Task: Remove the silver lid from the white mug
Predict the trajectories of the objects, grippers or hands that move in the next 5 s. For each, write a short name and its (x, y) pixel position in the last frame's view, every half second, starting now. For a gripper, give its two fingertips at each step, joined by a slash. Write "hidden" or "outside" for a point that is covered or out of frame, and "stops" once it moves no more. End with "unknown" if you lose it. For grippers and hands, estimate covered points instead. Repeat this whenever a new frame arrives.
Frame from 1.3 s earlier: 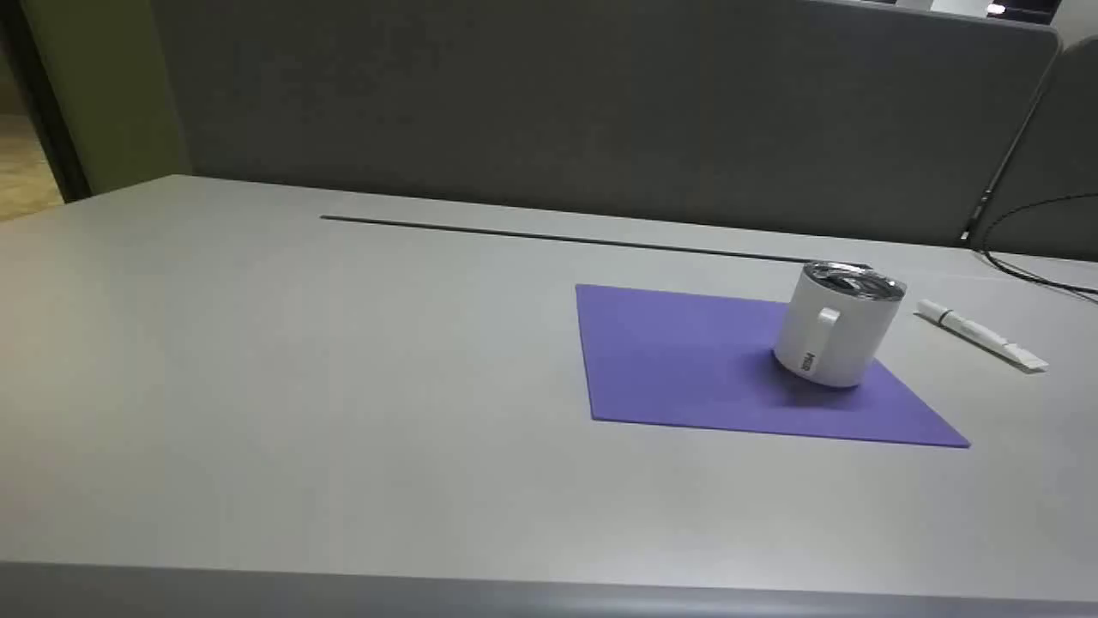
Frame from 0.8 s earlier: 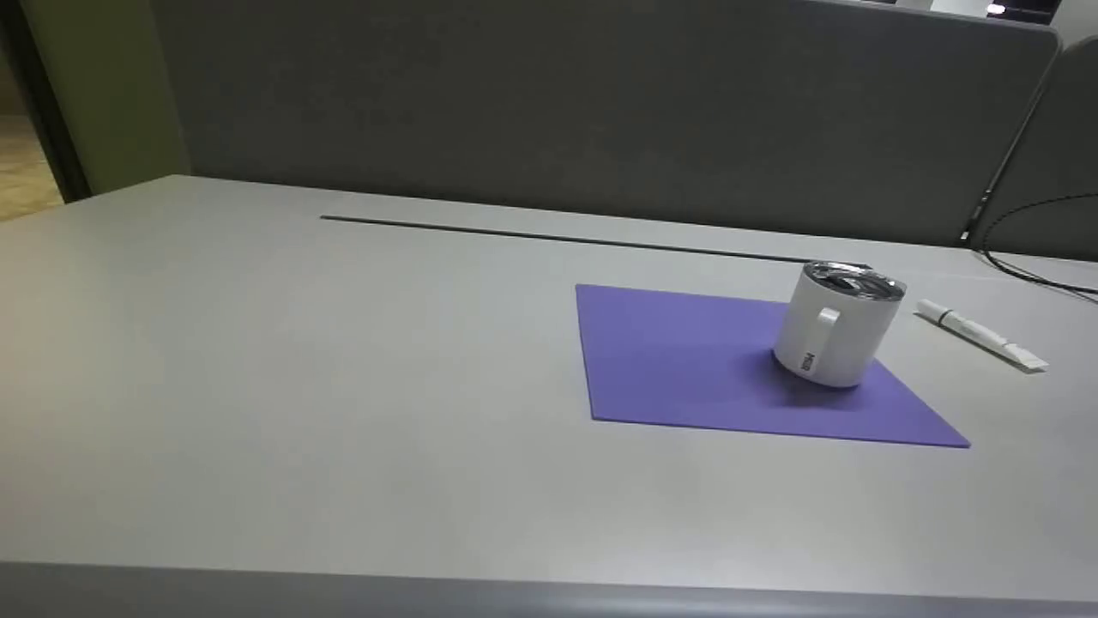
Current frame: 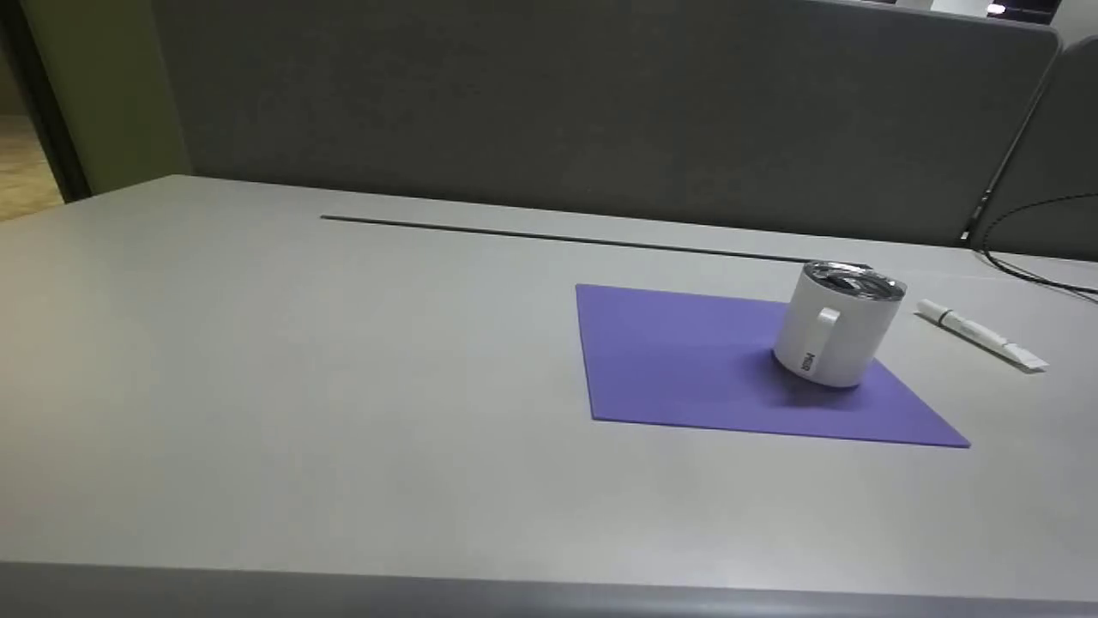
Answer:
black robot gripper: outside (947, 27)/(968, 29) (949, 33)/(969, 34) (939, 44)/(960, 46) (893, 147)/(909, 150) (859, 230)/(873, 233) (845, 258)/(859, 261) (836, 273)/(850, 276) (833, 279)/(847, 282) (832, 257)/(850, 260) (833, 215)/(858, 217)

